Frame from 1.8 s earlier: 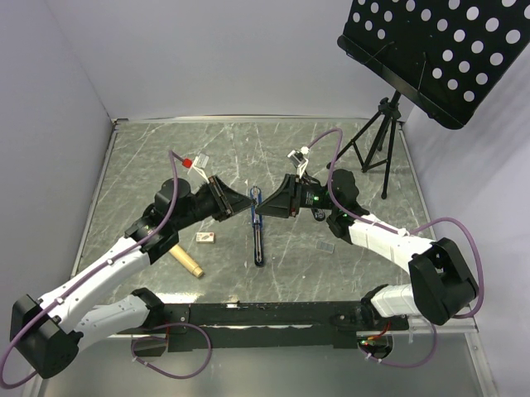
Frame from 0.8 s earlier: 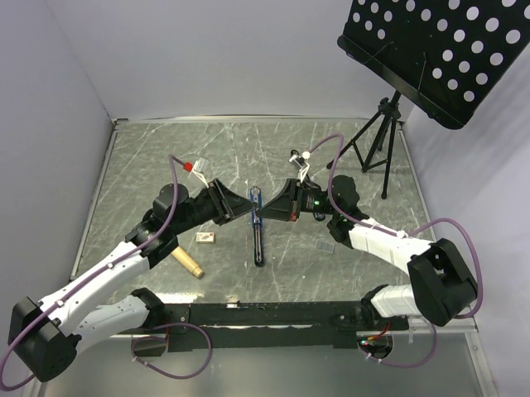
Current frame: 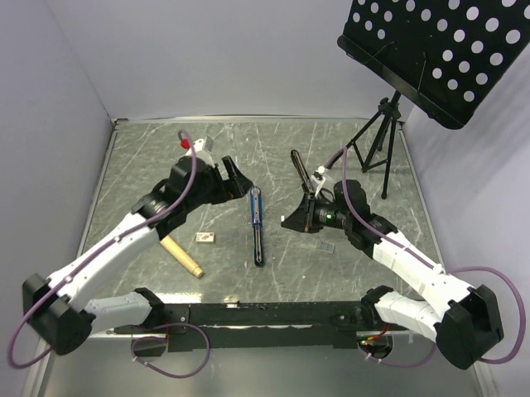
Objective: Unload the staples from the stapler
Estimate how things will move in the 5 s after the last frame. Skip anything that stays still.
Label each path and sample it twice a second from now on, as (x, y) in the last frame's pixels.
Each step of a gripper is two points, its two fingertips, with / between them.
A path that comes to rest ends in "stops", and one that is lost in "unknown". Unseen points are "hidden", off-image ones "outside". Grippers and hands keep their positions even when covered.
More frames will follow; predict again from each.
small staple strip: (282, 218) hidden hidden hidden hidden hidden hidden (326, 244) stops
robot's left gripper: (228, 188)/(251, 182) (195, 201)/(221, 195) stops
robot's right gripper: (282, 223)/(284, 223) (324, 246)/(327, 246) (327, 248)/(331, 249) (327, 248)/(331, 250) (324, 244)/(328, 245) (325, 245)/(330, 246) (325, 245)/(329, 246) (325, 241)/(332, 243) stops

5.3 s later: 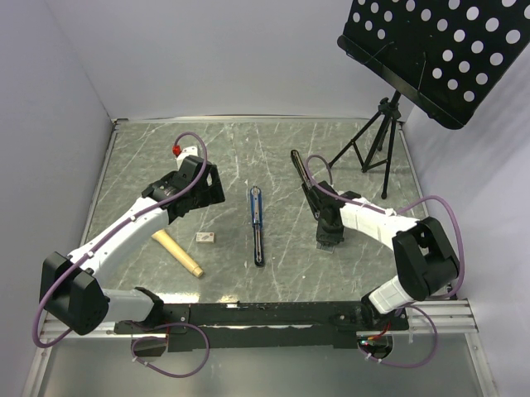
robot's left gripper: (192, 200)/(219, 194) (192, 200)/(219, 194) (192, 200)/(219, 194) (186, 214)/(208, 202) (195, 226)/(207, 207) (199, 244)/(208, 222) (202, 248)/(211, 226) (202, 246)/(210, 227) (201, 240)/(210, 222) (190, 224)/(200, 204) (169, 223)/(180, 202)
robot's right gripper: (324, 243)/(329, 244) (322, 241)/(327, 242) (318, 238)/(331, 240) (304, 226)/(330, 226) (302, 230)/(327, 228) (300, 229)/(324, 226) (299, 227)/(323, 223) (301, 226)/(325, 222) (305, 219)/(326, 205) (308, 242)/(319, 223) (316, 252)/(324, 235)

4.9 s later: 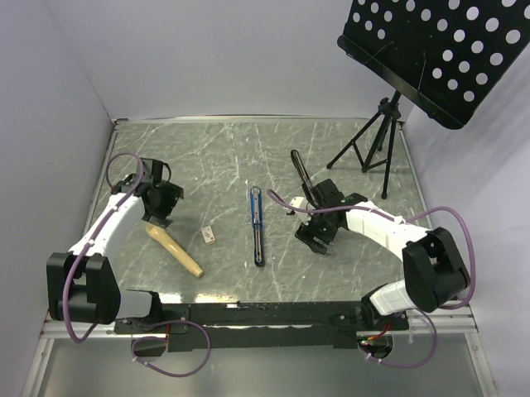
small tray of staples: (325, 246) (325, 246) (325, 246) (321, 245) (302, 242) (267, 238) (246, 245) (239, 248) stops
robot's left gripper: (171, 220)/(181, 199) (167, 221)/(179, 201) (184, 214)/(192, 205) (202, 221)/(202, 221) (206, 227)/(206, 227) (191, 198)/(191, 198) (186, 212)/(186, 211) (180, 217)/(190, 208) (185, 213)/(185, 213) (197, 232)/(197, 232) (208, 239)/(208, 239)
robot's right gripper: (314, 250)/(322, 232) (318, 254)/(325, 238) (320, 251)/(324, 242) (314, 248)/(317, 242) (304, 236)/(307, 231) (264, 234)/(267, 228) (236, 249)/(241, 244) (230, 250)/(242, 240) (229, 227)/(244, 217) (245, 219)/(271, 207) (251, 222)/(276, 210)

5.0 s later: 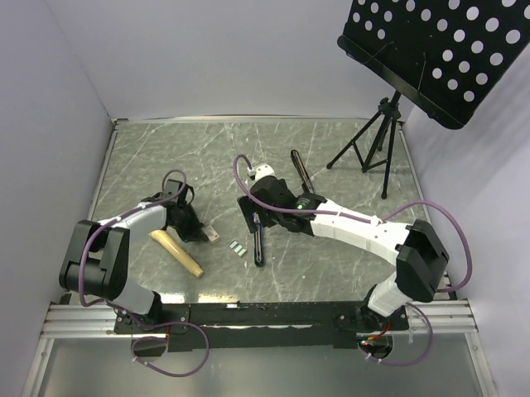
robot's left gripper: (206, 239)/(206, 239) (210, 237)/(210, 237) (187, 210)/(195, 205) (194, 219)/(201, 214) (198, 223)/(204, 219) (198, 226)/(205, 221) (199, 227)/(205, 223) (202, 228)/(206, 225) (204, 230)/(208, 227) stops
robot's right gripper: (251, 221)/(276, 209) (245, 227)/(264, 215) (230, 244)/(246, 231) (230, 251)/(243, 240) (231, 255)/(243, 246) (235, 253)/(243, 246) (234, 251)/(240, 246) (227, 248)/(233, 243) stops

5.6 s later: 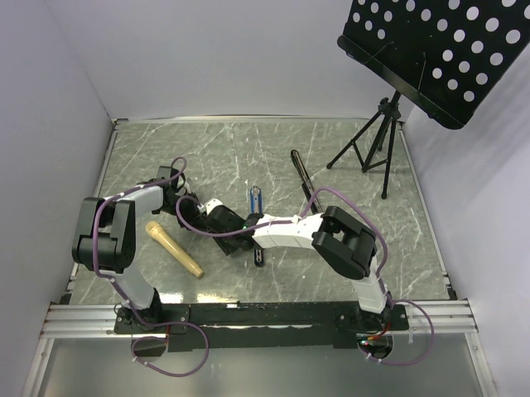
robot's right gripper: (225, 246)/(231, 241) (226, 244)/(231, 239) (226, 244)/(238, 233) (232, 246)/(240, 237) (233, 247)/(240, 239) (231, 245)/(238, 238) (231, 244)/(238, 237) (235, 246)/(243, 238) (236, 247)/(245, 238) (234, 244)/(242, 235) (229, 241)/(238, 232)

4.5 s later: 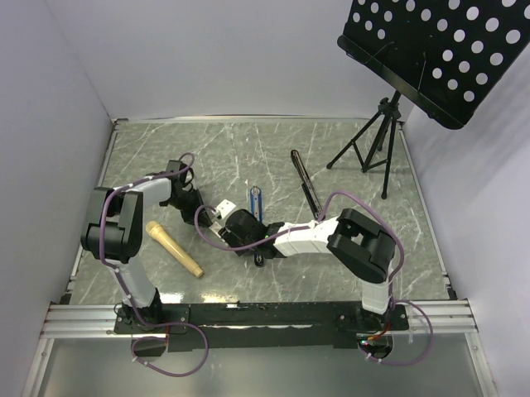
robot's left gripper: (211, 226)/(212, 225) (215, 229)/(216, 228) (215, 228)/(217, 227) (212, 232)/(214, 231) (210, 235)/(212, 234) (211, 239)/(213, 238) (183, 215)/(186, 212) (157, 199)/(166, 191) stops
robot's right gripper: (233, 244)/(241, 235) (229, 241)/(237, 232) (229, 240)/(238, 231) (234, 237)/(245, 228) (236, 238)/(248, 229) (234, 233)/(246, 226) (238, 231)/(252, 225) (219, 229)/(240, 222) (212, 238)/(235, 231) (215, 240)/(230, 234) (209, 242)/(234, 232)

